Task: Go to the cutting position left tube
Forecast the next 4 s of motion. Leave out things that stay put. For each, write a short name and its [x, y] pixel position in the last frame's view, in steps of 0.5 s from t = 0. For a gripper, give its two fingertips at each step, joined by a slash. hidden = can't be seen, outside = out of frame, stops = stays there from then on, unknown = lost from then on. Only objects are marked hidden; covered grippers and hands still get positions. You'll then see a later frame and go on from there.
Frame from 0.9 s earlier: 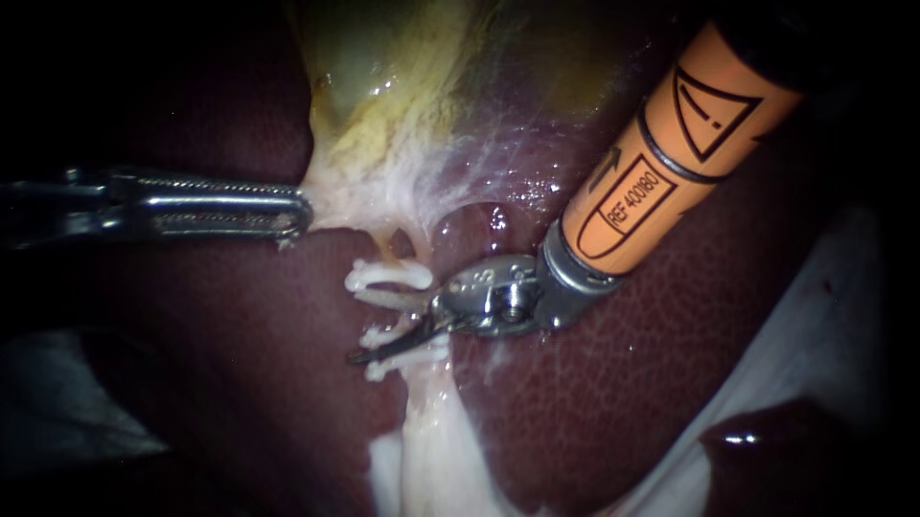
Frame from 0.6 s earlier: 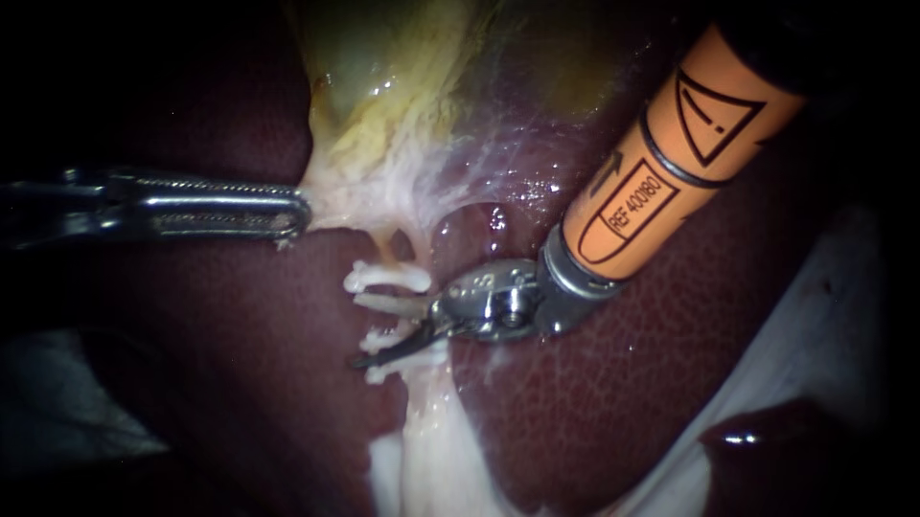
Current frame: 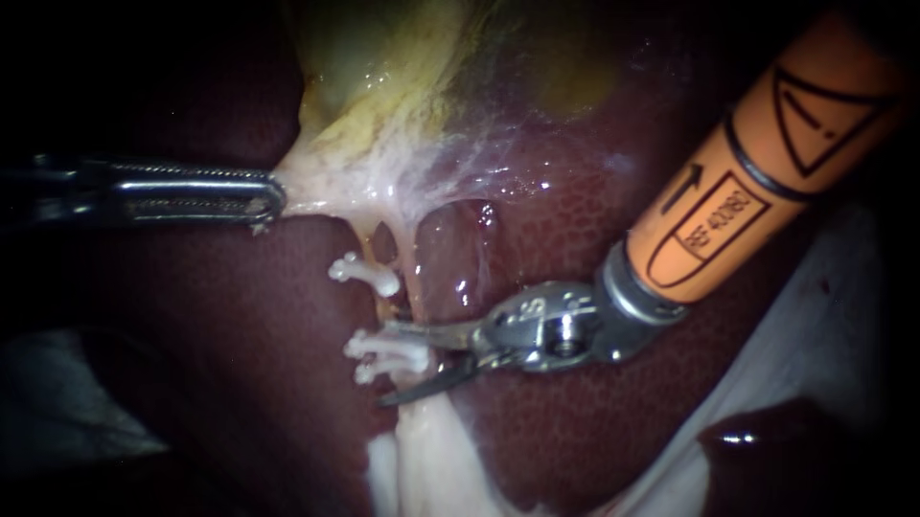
left gripper: [283, 187]/[282, 204] [283, 187]/[282, 204] [283, 188]/[282, 205] [283, 188]/[282, 205] [283, 188]/[282, 205] [285, 190]/[283, 207] [287, 191]/[286, 208] [293, 196]/[292, 213] [299, 201]/[298, 218]
right gripper: [384, 326]/[379, 402] [408, 289]/[402, 358] [395, 271]/[397, 342] [411, 293]/[408, 364] [394, 312]/[400, 388] [391, 292]/[390, 362] [387, 303]/[372, 372] [347, 302]/[336, 368] [308, 300]/[300, 365]

